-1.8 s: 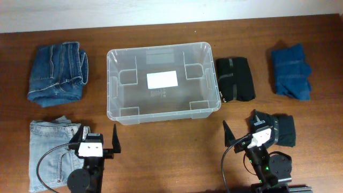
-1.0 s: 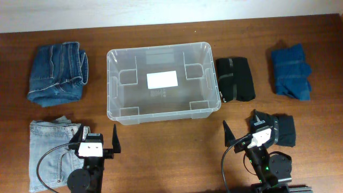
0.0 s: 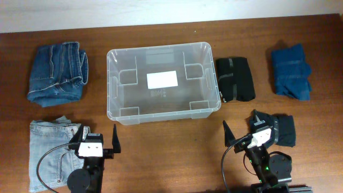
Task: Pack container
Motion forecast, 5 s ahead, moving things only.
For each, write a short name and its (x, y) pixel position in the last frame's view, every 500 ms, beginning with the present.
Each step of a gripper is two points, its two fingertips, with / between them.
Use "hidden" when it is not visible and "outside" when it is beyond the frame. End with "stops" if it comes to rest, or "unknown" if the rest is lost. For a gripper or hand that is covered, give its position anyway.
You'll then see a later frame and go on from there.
right gripper: (223, 121)/(255, 109) (223, 121)/(255, 109) (223, 121)/(255, 109) (223, 121)/(255, 109) (223, 121)/(255, 109) (223, 121)/(255, 109) (216, 127)/(244, 109) (223, 123)/(240, 103) (240, 112)/(242, 93) (256, 82)/(258, 69) (256, 72)/(260, 63)

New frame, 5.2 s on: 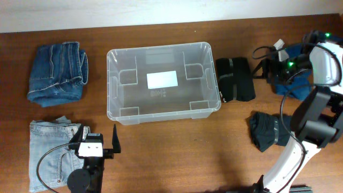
black taped clothing bundle: (235, 79) (235, 79) (235, 79) (235, 79) (236, 77) (237, 72) (217, 64) (177, 68) (137, 72) (134, 79) (132, 86)
right gripper: (252, 77)/(254, 69) (244, 79)/(243, 71) (240, 79)/(239, 72) (238, 78)/(237, 73) (239, 76)/(238, 72) (242, 71)/(241, 67) (221, 62)/(219, 59) (177, 67)/(176, 64) (134, 71)/(132, 68) (133, 78)/(131, 75) (131, 85)/(130, 81)

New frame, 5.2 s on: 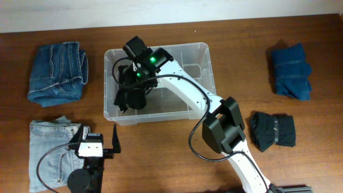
black taped clothing bundle: (131, 88) (134, 92) stops
right gripper: (131, 87)/(129, 84) (136, 90)/(133, 84) (144, 88)/(138, 81) (149, 88)/(144, 82) (147, 92)/(144, 88) (144, 93)/(142, 90) (145, 92)/(143, 88) (187, 76)/(185, 66) (248, 58)/(249, 42) (257, 61)/(267, 52) (267, 64)/(284, 61)

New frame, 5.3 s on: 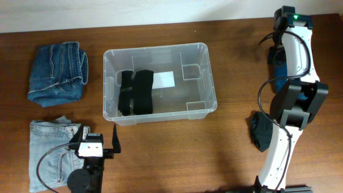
blue taped clothing bundle: (291, 72) (291, 72) (291, 72) (292, 71) (293, 71) (293, 71) (293, 70) (283, 71) stops
right gripper: (272, 66)/(295, 66) (266, 71)/(297, 71) (268, 73)/(296, 72) (272, 74)/(294, 73) (275, 75)/(293, 74) (280, 75)/(290, 74) (275, 71)/(295, 71) (286, 54)/(308, 59) (272, 55)/(297, 57) (258, 69)/(287, 69) (261, 72)/(282, 72)

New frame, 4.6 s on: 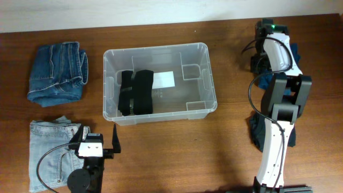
blue taped clothing bundle: (280, 71) (281, 71) (281, 67) (272, 48) (209, 58) (176, 72) (170, 81) (169, 85) stops
right gripper: (256, 72)/(285, 72) (262, 72)/(281, 72) (267, 69)/(276, 69) (262, 51)/(270, 51) (200, 61)/(207, 59) (164, 77)/(171, 74) (158, 84)/(165, 81) (154, 85)/(167, 79) (148, 83)/(170, 73) (152, 90)/(166, 81) (148, 81)/(165, 73)

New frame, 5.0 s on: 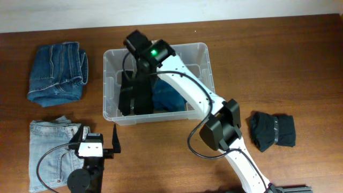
right gripper: (148, 81)/(165, 73) (167, 70)/(172, 68) (170, 73)/(174, 71) (171, 74)/(175, 72) (182, 66)/(187, 63) (216, 65)/(222, 63) (252, 66)/(265, 74) (281, 83)/(303, 97) (285, 102)/(307, 121) (271, 112)/(292, 139) (267, 115)/(286, 143)

